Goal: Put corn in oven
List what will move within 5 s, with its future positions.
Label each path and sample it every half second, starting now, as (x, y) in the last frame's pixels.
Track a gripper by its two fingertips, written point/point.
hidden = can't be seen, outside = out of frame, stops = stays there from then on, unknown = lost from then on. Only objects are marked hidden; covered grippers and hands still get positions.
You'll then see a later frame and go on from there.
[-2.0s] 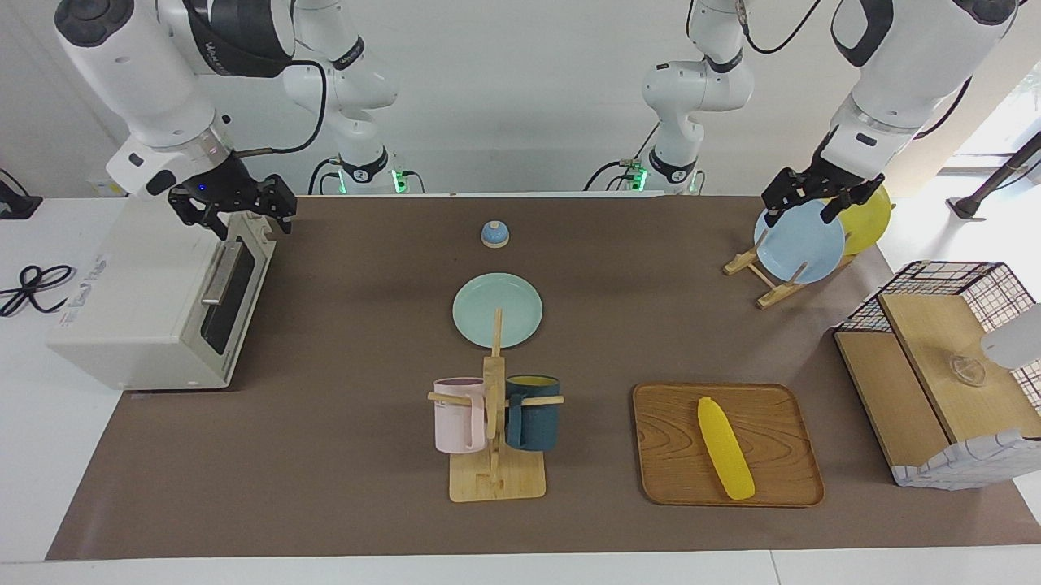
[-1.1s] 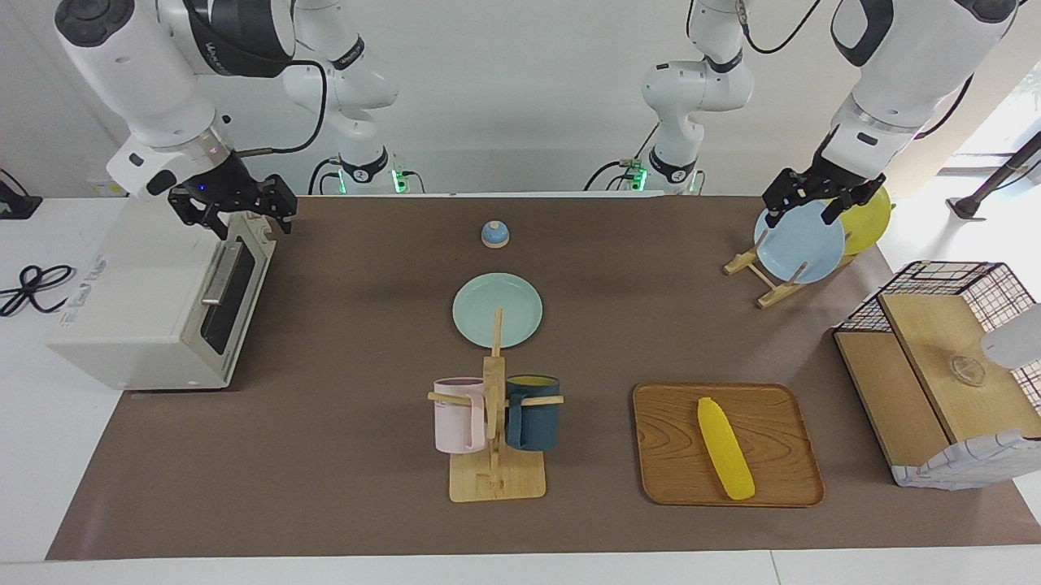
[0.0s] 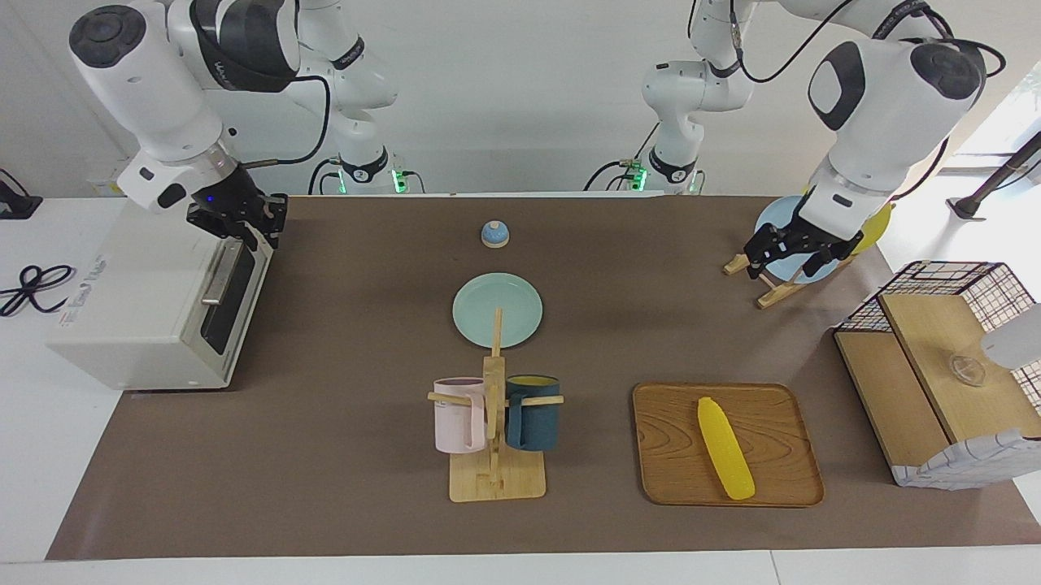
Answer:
yellow corn cob: (725, 447) (725, 447) (725, 447) (725, 447) (725, 447) (725, 447) (727, 447) (723, 441) (644, 340) (554, 299) (516, 301)
oven door with glass window: (233, 297) (233, 297) (233, 297) (233, 297) (243, 300) (259, 306) (273, 313) (283, 320) stops
robot's left gripper: (737, 307)/(789, 305) (722, 365)/(771, 362) (715, 415)/(763, 412) (710, 432)/(756, 427) (715, 458)/(760, 452) (712, 461)/(758, 457) (718, 463)/(746, 460) (719, 448)/(748, 444) (637, 364)/(665, 359) (543, 313)/(570, 310) (490, 306)/(515, 305)
robot's right gripper: (261, 254)/(264, 254) (226, 268)/(226, 268) (220, 273)/(221, 273) (221, 273)/(221, 274) (262, 282)/(262, 282) (303, 302)/(304, 303) (327, 323)/(327, 323) (332, 331)/(332, 331) (369, 329)/(370, 329) (333, 304)/(350, 307) (290, 243)/(324, 245)

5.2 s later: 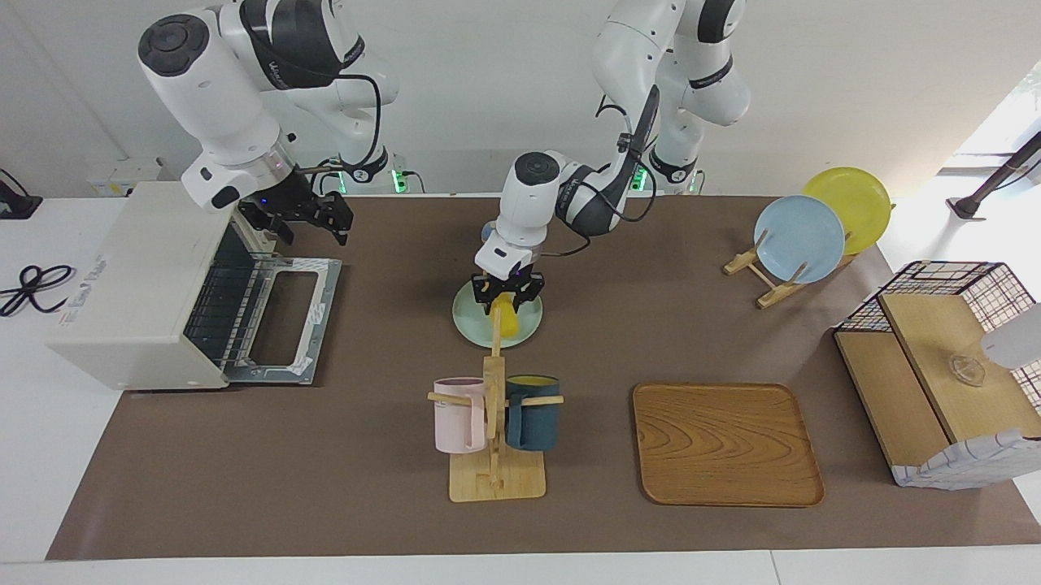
yellow corn cob: (503, 302) (501, 307) (501, 307) (501, 307) (501, 307) (502, 307) (497, 306) (455, 307) (348, 297) (237, 296) hidden
light green plate: (496, 309) (496, 309) (496, 309) (496, 309) (496, 309) (497, 309) (496, 309) (464, 307) (355, 297) (245, 297) (209, 305)
robot's left gripper: (488, 314)/(512, 312) (484, 316)/(523, 313) (571, 304)/(616, 299) (714, 288)/(762, 281) (765, 245)/(815, 239) (765, 241)/(816, 235) (766, 240)/(817, 234) (767, 232)/(819, 226) (766, 249)/(818, 243) (772, 235)/(825, 229) (772, 237)/(825, 231)
robot's right gripper: (292, 241)/(339, 241) (298, 240)/(351, 240) (306, 240)/(359, 238) (446, 266)/(497, 263) (527, 298)/(570, 298) (533, 307)/(565, 306) (537, 309)/(545, 309) (510, 303)/(512, 303) (393, 294)/(395, 294) (296, 299)/(298, 299) (245, 305)/(247, 305)

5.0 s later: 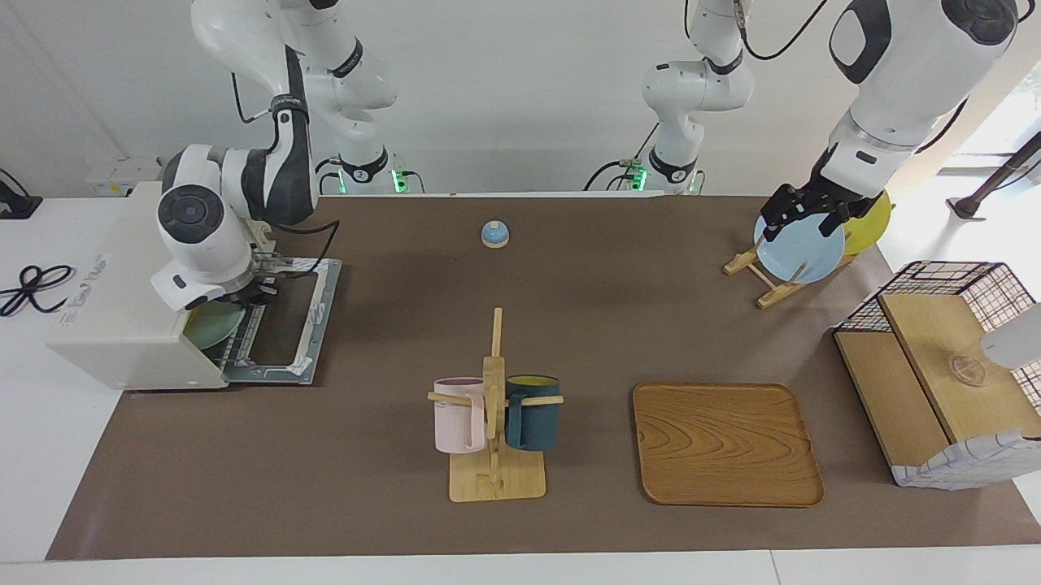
oven door with glass window: (283, 320) (283, 320) (283, 320) (283, 320) (283, 320) (276, 315) (254, 305) (235, 298) stops
robot's right gripper: (245, 305)/(247, 305) (255, 306)/(258, 306) (266, 306)/(306, 307) (318, 311)/(338, 311) (342, 325)/(342, 325) (327, 321)/(327, 321) (244, 278)/(245, 278) (211, 268)/(212, 268) (219, 230)/(246, 226) (208, 221)/(267, 213) (220, 228)/(280, 220)

